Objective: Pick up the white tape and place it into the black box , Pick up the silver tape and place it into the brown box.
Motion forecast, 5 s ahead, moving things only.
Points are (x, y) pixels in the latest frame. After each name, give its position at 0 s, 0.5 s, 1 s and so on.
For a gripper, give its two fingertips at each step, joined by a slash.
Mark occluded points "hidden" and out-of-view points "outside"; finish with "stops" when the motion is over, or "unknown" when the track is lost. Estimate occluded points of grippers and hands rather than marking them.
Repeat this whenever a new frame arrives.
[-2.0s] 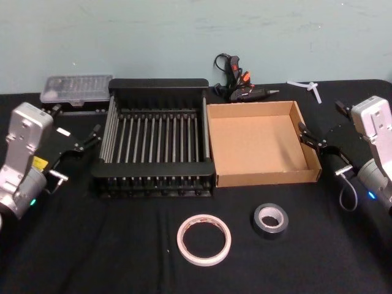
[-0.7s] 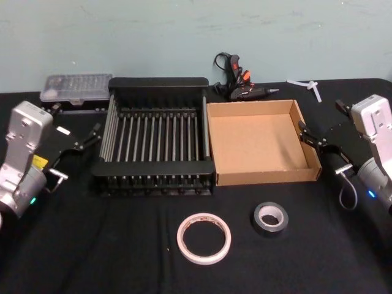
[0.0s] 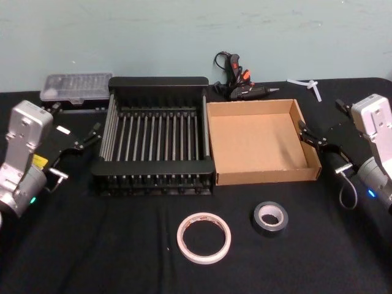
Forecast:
robot's right gripper: (301, 118)/(336, 100) (299, 119)/(334, 101) (293, 133)/(328, 116) (279, 160)/(313, 144) (274, 188)/(307, 173) (273, 203)/(305, 187) (271, 208)/(302, 192) (268, 207)/(299, 192) (267, 207)/(298, 191) (267, 207)/(298, 191) (270, 205)/(293, 193)

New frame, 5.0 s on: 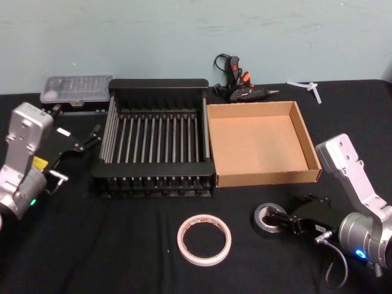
silver tape roll: (271, 219) (274, 216) (275, 212) (274, 192) (276, 161) (273, 137) (268, 120) (263, 123) (260, 133) stops
robot's right gripper: (270, 205)/(293, 193) (279, 201)/(287, 197) (281, 199)/(286, 196) (279, 181)/(285, 178) (284, 147)/(289, 144) (284, 109)/(290, 106) (275, 103)/(280, 101) (268, 111)/(274, 109) (267, 115)/(273, 113) (262, 116)/(277, 110) (255, 119)/(284, 107)

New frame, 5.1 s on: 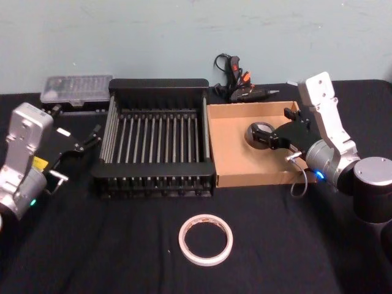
robot's right gripper: (254, 120)/(285, 107) (254, 120)/(285, 107) (256, 120)/(288, 107) (251, 142)/(282, 125) (241, 175)/(271, 156) (225, 199)/(254, 177) (212, 216)/(239, 192) (207, 226)/(234, 200) (205, 231)/(232, 205) (205, 235)/(231, 210) (205, 236)/(231, 211)

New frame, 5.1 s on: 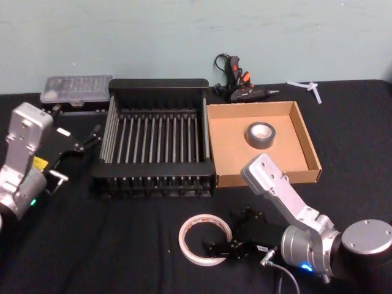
white tape roll: (206, 238) (206, 238) (206, 238) (206, 238) (206, 238) (206, 241) (208, 245) (209, 239) (208, 221) (208, 196) (202, 173)
robot's right gripper: (205, 236)/(231, 210) (206, 235)/(232, 209) (205, 235)/(231, 210) (205, 236)/(231, 210) (207, 233)/(229, 212) (213, 227)/(224, 217) (218, 224)/(221, 221) (219, 219)/(222, 216) (218, 196)/(221, 193) (218, 175)/(221, 172) (219, 138)/(222, 135)

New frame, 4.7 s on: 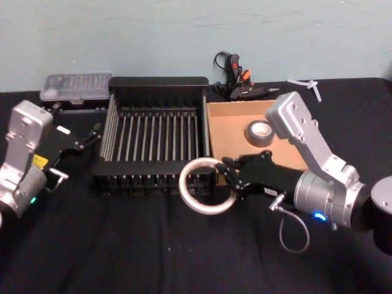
white tape roll: (208, 186) (198, 164) (188, 143) (178, 121) (170, 124) (171, 129) (172, 134) (172, 138) stops
robot's right gripper: (219, 161)/(222, 158) (217, 125)/(220, 122) (203, 102)/(206, 99) (189, 99)/(192, 96) (181, 103)/(184, 100) (178, 101)/(181, 99) (176, 102)/(182, 97) (169, 106)/(187, 92) (165, 110)/(191, 89) (166, 105)/(193, 85) (190, 90)/(220, 70)

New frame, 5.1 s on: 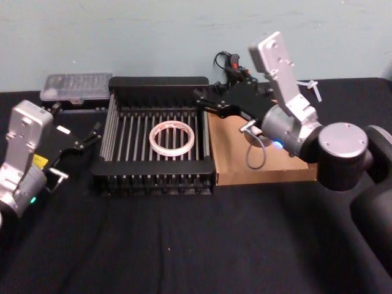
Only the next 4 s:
robot's right gripper: (198, 87)/(229, 68) (247, 86)/(281, 68) (276, 101)/(310, 85) (277, 114)/(311, 98) stops

